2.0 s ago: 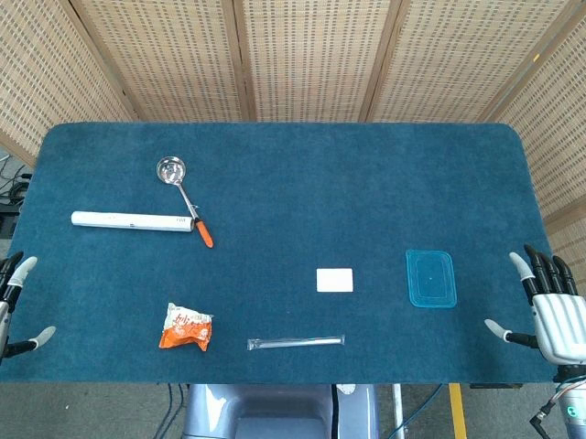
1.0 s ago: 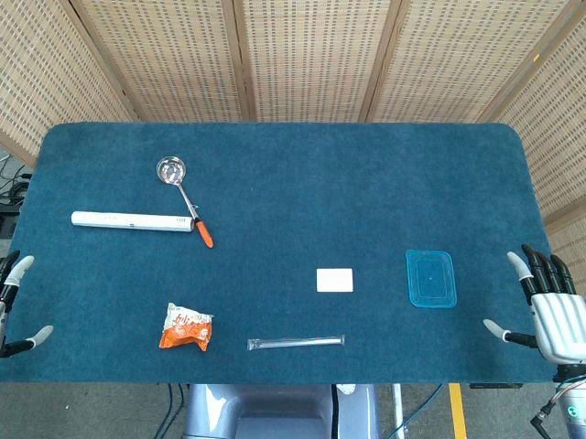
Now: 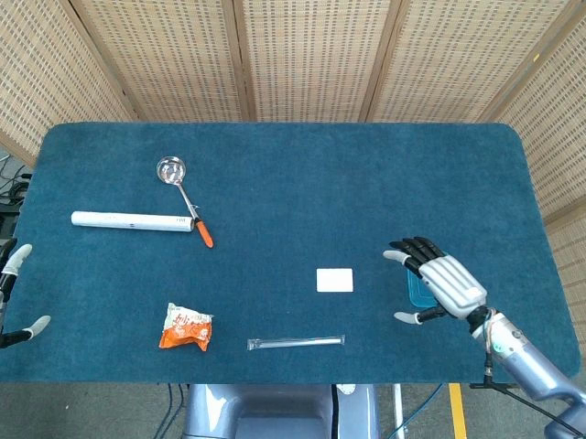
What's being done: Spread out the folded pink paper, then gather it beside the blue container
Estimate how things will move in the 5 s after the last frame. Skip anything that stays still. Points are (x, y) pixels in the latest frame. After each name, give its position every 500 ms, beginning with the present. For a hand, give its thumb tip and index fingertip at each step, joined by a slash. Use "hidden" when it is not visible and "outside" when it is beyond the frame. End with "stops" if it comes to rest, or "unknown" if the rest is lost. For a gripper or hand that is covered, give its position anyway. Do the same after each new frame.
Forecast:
pink patterned paper card: (334, 280) (334, 280) (334, 280) (334, 280) (334, 280) (334, 280) (334, 280) (340, 280) (349, 281) (363, 284) (364, 284)
left robot hand: (49, 317)/(30, 246) (49, 317)/(33, 246) (46, 318)/(28, 247) (43, 321)/(25, 250) (38, 322)/(19, 252) (38, 324)/(17, 252) (38, 324)/(17, 252) (39, 323)/(19, 252) (41, 322)/(23, 252) (49, 321)/(31, 250) (49, 321)/(33, 251)
right robot hand: (396, 316)/(385, 254) (359, 324)/(340, 270) (345, 335)/(326, 287) (340, 334)/(320, 289) (339, 328)/(317, 286) (343, 324)/(321, 283) (349, 321)/(333, 281) (357, 321)/(342, 282) (368, 322)/(349, 284) (384, 327)/(364, 287) (384, 324)/(364, 284)

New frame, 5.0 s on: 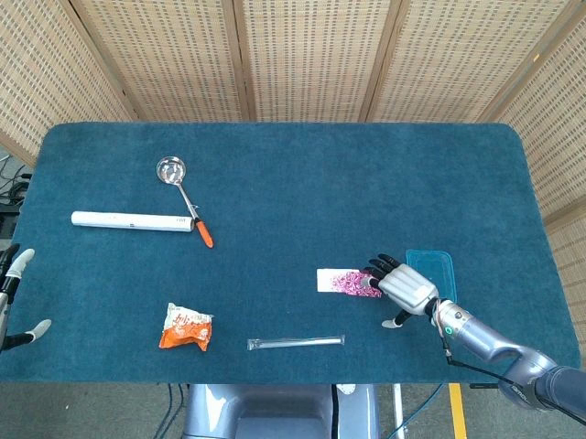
pink patterned paper card: (364, 284) (364, 284) (372, 286) (377, 287) stops
pink patterned paper card: (341, 281) (341, 281) (341, 281) (341, 281) (341, 281) (340, 281) (338, 286) (333, 299) (328, 312) stops
left robot hand: (49, 321)/(33, 251) (46, 323)/(28, 252) (49, 322)/(33, 252) (52, 321)/(37, 251) (50, 322)/(34, 251) (44, 323)/(27, 253) (42, 324)/(24, 253) (41, 324)/(24, 254) (40, 324)/(23, 254) (41, 325)/(23, 254) (37, 326)/(17, 256)
right robot hand: (384, 324)/(364, 284) (383, 325)/(364, 285) (392, 328)/(372, 288) (400, 328)/(381, 288) (383, 322)/(364, 283) (371, 322)/(352, 284) (368, 326)/(348, 288) (365, 339)/(342, 301) (362, 344)/(339, 305) (353, 326)/(336, 287) (342, 309)/(333, 271)

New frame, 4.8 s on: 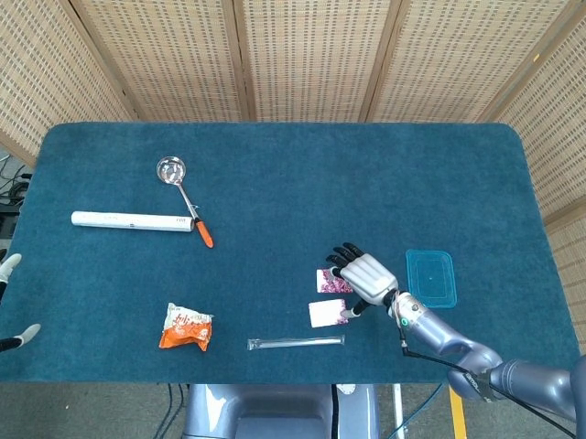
left robot hand: (38, 326)/(19, 255) (34, 328)/(14, 257) (31, 329)/(10, 259) (31, 329)/(10, 258) (32, 329)/(11, 259) (30, 330)/(9, 259) stops
right robot hand: (342, 314)/(333, 274) (340, 302)/(333, 267) (339, 292)/(333, 261) (341, 294)/(335, 264) (344, 293)/(337, 263) (346, 289)/(339, 259) (344, 292)/(335, 262) stops

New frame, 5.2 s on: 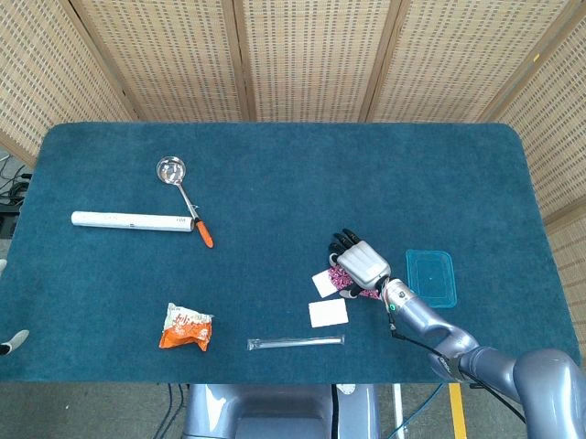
pink patterned paper card: (332, 281) (332, 281) (332, 281) (332, 281) (332, 281) (332, 281) (337, 271) (358, 270) (379, 277) (385, 282) (386, 284)
left robot hand: (27, 331)/(5, 261) (27, 332)/(4, 261) (26, 333)/(3, 262) (26, 333)/(3, 262) (24, 334)/(1, 264) (24, 334)/(1, 264) (25, 333)/(2, 263) (32, 331)/(11, 261) stops
right robot hand: (342, 293)/(333, 264) (341, 292)/(333, 264) (341, 292)/(333, 263) (341, 291)/(334, 263) (341, 290)/(334, 263) (341, 290)/(334, 263) (345, 279)/(342, 260) (360, 276)/(363, 264) (380, 284)/(386, 272) (387, 290)/(391, 275) (389, 293)/(393, 272)

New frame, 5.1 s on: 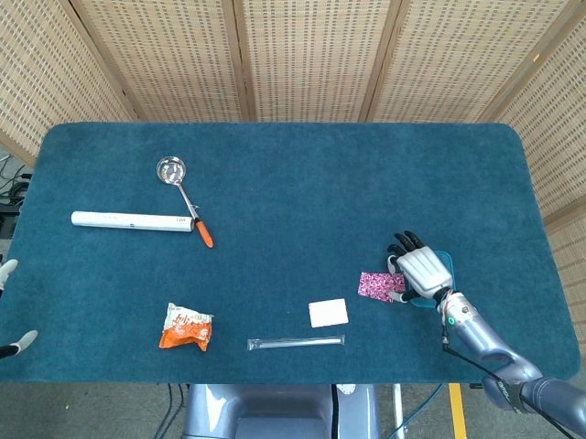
left robot hand: (36, 332)/(16, 262) (38, 332)/(18, 261) (37, 332)/(17, 261) (34, 330)/(14, 260) (28, 329)/(6, 258) (25, 330)/(3, 260) (20, 331)/(0, 264) (17, 333)/(0, 265) stops
right robot hand: (390, 294)/(393, 272) (394, 297)/(392, 269) (392, 296)/(391, 266) (375, 311)/(371, 279) (355, 323)/(349, 293) (347, 321)/(340, 291) (342, 324)/(335, 294) (341, 322)/(331, 292) (338, 320)/(328, 289) stops

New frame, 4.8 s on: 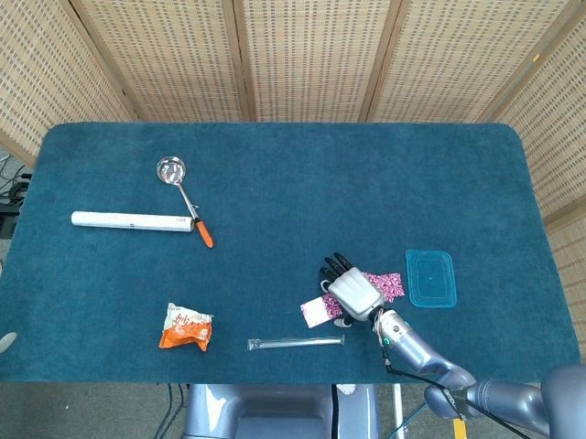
pink patterned paper card: (321, 310) (321, 310) (321, 310) (321, 311) (323, 304) (335, 289) (358, 281) (380, 281) (390, 283) (390, 287) (389, 288)
right robot hand: (335, 322)/(325, 292) (334, 323)/(323, 293) (333, 323)/(324, 294) (333, 322)/(325, 295) (334, 314)/(329, 291) (345, 298)/(342, 281) (368, 289)/(367, 272) (385, 292)/(385, 272) (398, 296)/(398, 272) (400, 298)/(398, 270) (399, 292)/(397, 263)

